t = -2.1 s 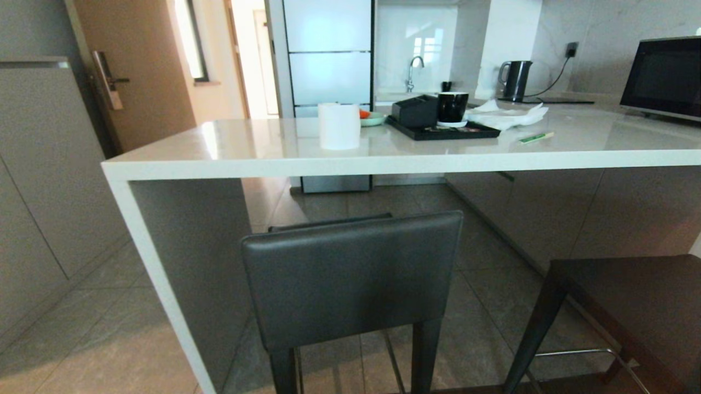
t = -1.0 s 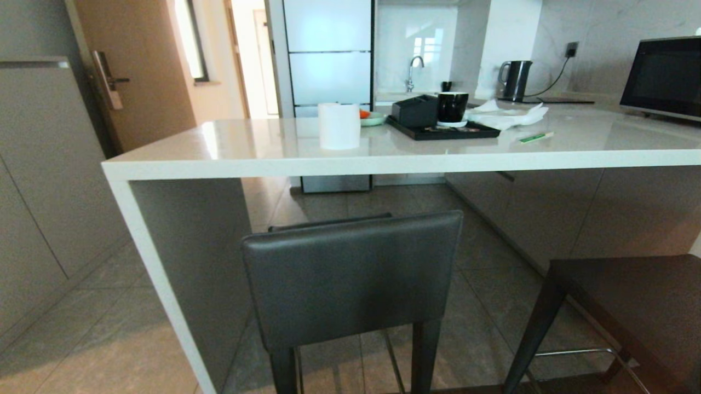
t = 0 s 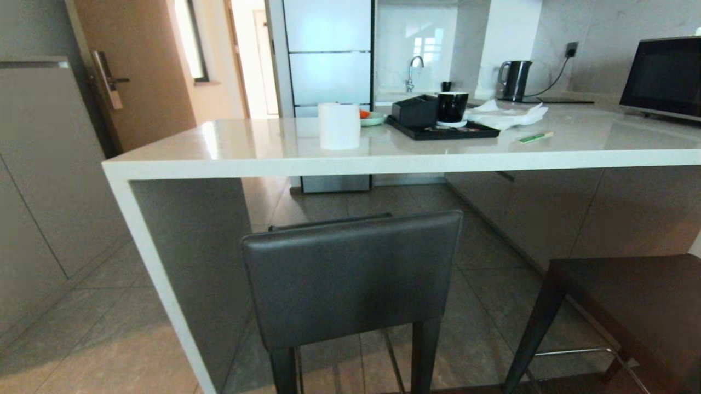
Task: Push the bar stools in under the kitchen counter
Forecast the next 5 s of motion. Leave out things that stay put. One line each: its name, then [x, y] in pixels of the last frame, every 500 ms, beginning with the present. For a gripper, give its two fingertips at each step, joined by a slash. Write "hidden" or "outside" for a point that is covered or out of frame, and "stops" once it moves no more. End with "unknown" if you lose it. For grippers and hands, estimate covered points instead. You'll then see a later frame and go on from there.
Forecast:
robot's left gripper: outside outside [0, 334]/outside [139, 223]/[160, 235] [148, 250]/[180, 265] [199, 263]/[224, 280] [223, 267]/[244, 286] [242, 254]/[262, 273] [252, 257]/[269, 278] [271, 252]/[285, 277] [267, 278]/[277, 306]
robot's right gripper: outside outside outside [648, 188]/[649, 188] [572, 237]/[572, 237] [519, 242]/[520, 241] [480, 229]/[480, 228] [457, 229]/[457, 229] [436, 234]/[436, 233] [425, 243]/[425, 242] [419, 248]/[419, 247]

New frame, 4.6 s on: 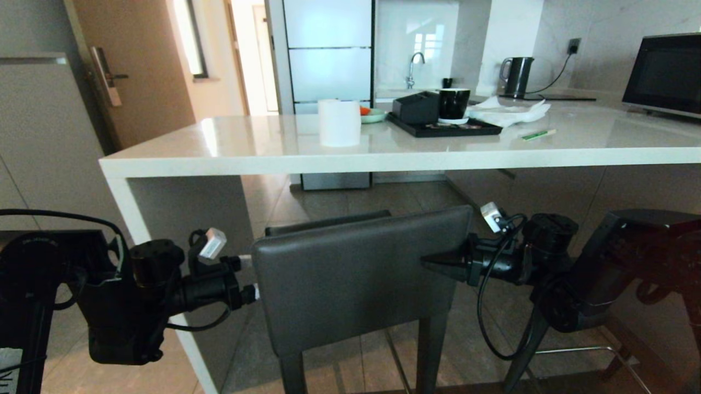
dark leather bar stool: [359, 292] [348, 305] [345, 305] [343, 304] [343, 304] [343, 304] [341, 296] [341, 290] [341, 287] [342, 284] [344, 272]
robot's left gripper: [273, 252]/[287, 277] [264, 284]/[273, 313] [228, 270]/[241, 291] [209, 307]/[218, 336] [228, 292]/[248, 329] [250, 272]/[272, 305] [245, 251]/[267, 272] [253, 253]/[269, 278] [246, 253]/[263, 277] stops
robot's right gripper: [425, 244]/[425, 243] [417, 249]/[417, 248] [414, 247]/[414, 246] [413, 245]/[414, 244] [413, 245]/[413, 245] [413, 247]/[413, 246] [410, 257]/[410, 256] [415, 252]/[415, 251] stops

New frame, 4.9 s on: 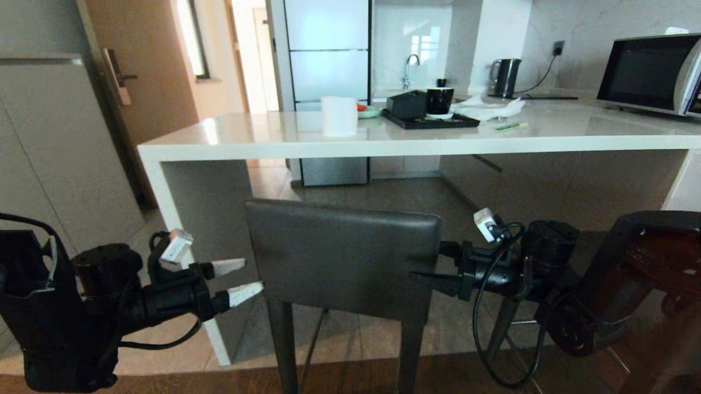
dark leather bar stool: [343, 275] [346, 266] [346, 264] [346, 264] [346, 264] [346, 265] [356, 279] [344, 293] [341, 301] stops
robot's left gripper: [247, 256]/[263, 279] [232, 238]/[250, 257] [247, 219]/[264, 239] [257, 217]/[265, 237] [267, 207]/[273, 227] [281, 215]/[286, 236] [285, 247]/[283, 272] [282, 268]/[275, 300] [280, 270]/[282, 304] [277, 268]/[281, 301] [274, 270]/[278, 307]
robot's right gripper: [414, 253]/[415, 252] [416, 254]/[416, 253] [420, 249]/[420, 248] [419, 250]/[420, 249] [415, 253]/[415, 252] [411, 254]/[412, 254] [404, 255]/[405, 254] [402, 260]/[403, 259] [405, 267]/[406, 266] [405, 269]/[406, 268] [403, 274]/[404, 273]

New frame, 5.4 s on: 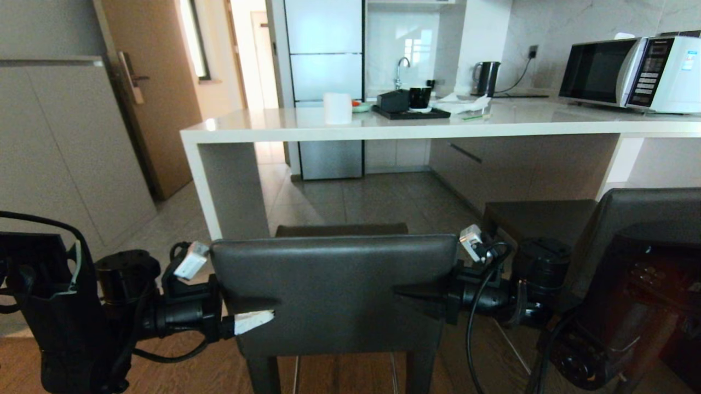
dark leather bar stool: [335, 303] [327, 302] [320, 301] stops
robot's left gripper: [270, 272]/[275, 310] [248, 268]/[255, 302] [240, 267]/[248, 299] [217, 263]/[228, 292] [187, 266]/[201, 293] [152, 256]/[180, 276] [75, 186]/[107, 192] outside outside stops
robot's right gripper: [401, 271]/[401, 270] [378, 275]/[378, 274] [386, 273]/[386, 272] [412, 261]/[413, 260] [442, 260]/[442, 259] [472, 249]/[472, 249] [568, 200]/[569, 199] outside outside stops

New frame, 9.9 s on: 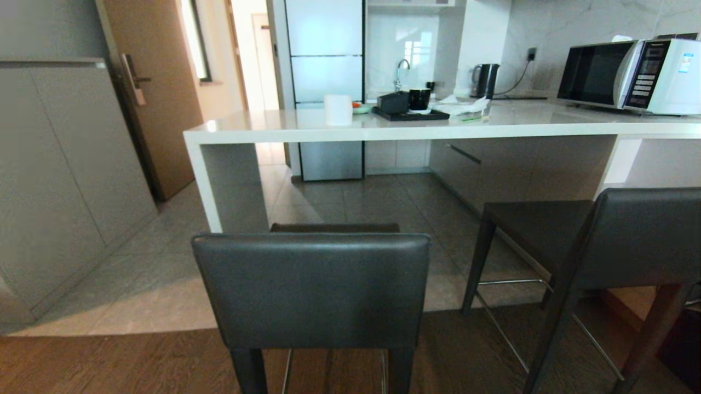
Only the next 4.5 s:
dark leather bar stool: [314, 300] [289, 299] [245, 299] [204, 297] [169, 296] [153, 296] [144, 305] [134, 318] [135, 317] [113, 316]

